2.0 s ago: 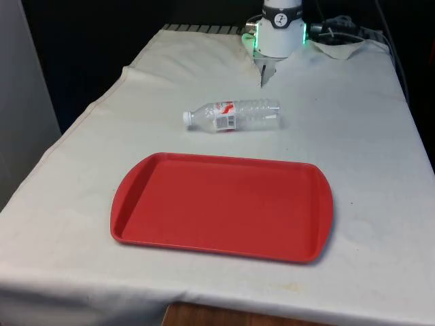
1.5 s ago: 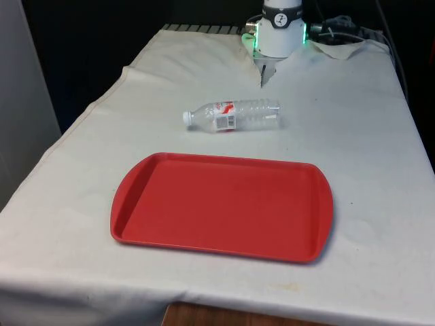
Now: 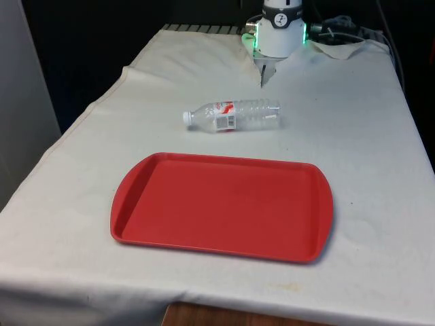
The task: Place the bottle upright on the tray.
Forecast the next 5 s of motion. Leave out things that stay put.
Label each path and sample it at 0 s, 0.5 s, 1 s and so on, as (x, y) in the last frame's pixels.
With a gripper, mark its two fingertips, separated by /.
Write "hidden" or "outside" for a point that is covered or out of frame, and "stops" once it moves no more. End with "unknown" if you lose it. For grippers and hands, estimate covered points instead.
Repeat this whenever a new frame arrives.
black robot gripper: (241, 8)/(288, 5) (232, 20)/(279, 18) (230, 26)/(277, 25) (228, 35)/(273, 36) (227, 43)/(270, 46) (228, 48)/(268, 52) (226, 46)/(265, 52) (225, 41)/(262, 50) (224, 40)/(259, 50) (222, 39)/(254, 51) (220, 39)/(249, 51)

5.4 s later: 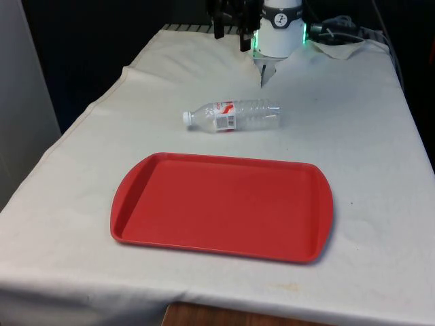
black robot gripper: (219, 38)/(245, 51) (217, 37)/(240, 51) (216, 36)/(235, 51) (215, 35)/(229, 50) (213, 36)/(223, 51) (209, 37)/(216, 53) (207, 40)/(212, 56) (208, 44)/(213, 61) (211, 49)/(216, 66) (216, 54)/(220, 71) (220, 58)/(224, 76)

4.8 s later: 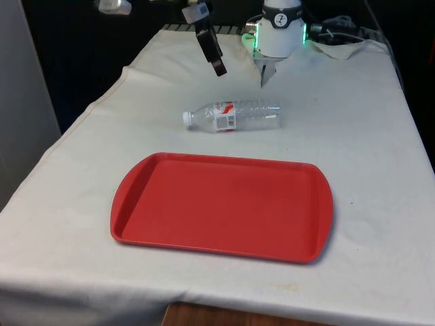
black robot gripper: (218, 56)/(222, 74) (223, 61)/(227, 80) (228, 66)/(232, 85) (230, 72)/(233, 92) (230, 79)/(234, 100) (225, 88)/(228, 107) (222, 94)/(225, 113) (223, 99)/(226, 118) (226, 102)/(228, 121) stops

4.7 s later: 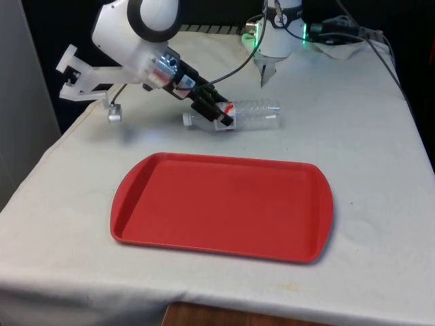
clear plastic bottle: (235, 115) (235, 115) (235, 115) (235, 114) (235, 112) (232, 102) (229, 90) (228, 79) (226, 69) (224, 56) (221, 39)
black robot gripper: (228, 104)/(230, 123) (227, 105)/(229, 124) (225, 107)/(228, 126) (225, 109)/(227, 123) (224, 112)/(226, 121) (222, 104)/(224, 111) (219, 94)/(221, 100) (217, 83)/(219, 89) (215, 72)/(216, 78) (212, 60)/(214, 65) (210, 44)/(212, 48)

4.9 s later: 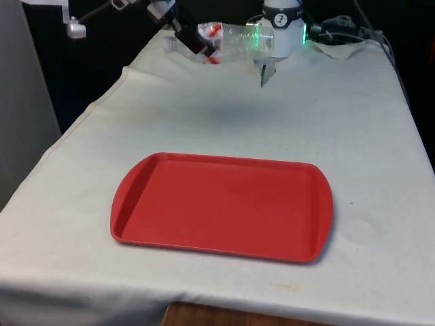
clear plastic bottle: (222, 43) (220, 21) (217, 7) (210, 6) (203, 9) (197, 15) (191, 21) (185, 27) (184, 35) (181, 42) (179, 48)
black robot gripper: (211, 48)/(212, 52) (209, 28)/(209, 32) (205, 12)/(205, 15) (200, 12)/(199, 16) (193, 12)/(192, 16) (186, 17)/(184, 22) (179, 22)/(177, 27) (172, 27)/(169, 32) (172, 34)/(169, 39) (170, 41)/(166, 47) (168, 47)/(164, 52)

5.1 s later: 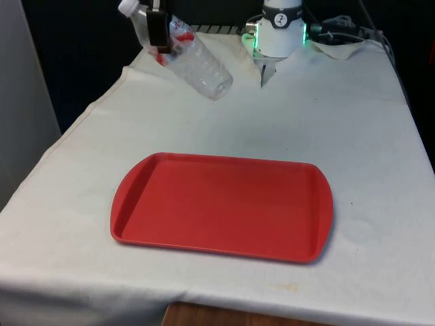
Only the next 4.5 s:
clear plastic bottle: (179, 49) (177, 55) (174, 58) (173, 63) (172, 68) (171, 74) (169, 84) (167, 95) (170, 112) (173, 127)
black robot gripper: (168, 48)/(164, 53) (166, 52)/(162, 58) (165, 55)/(160, 60) (164, 58)/(159, 64) (163, 63)/(159, 69) (162, 67)/(158, 73) (160, 77)/(156, 83) (158, 87)/(154, 94) (161, 103)/(157, 110) (166, 118)/(161, 125)

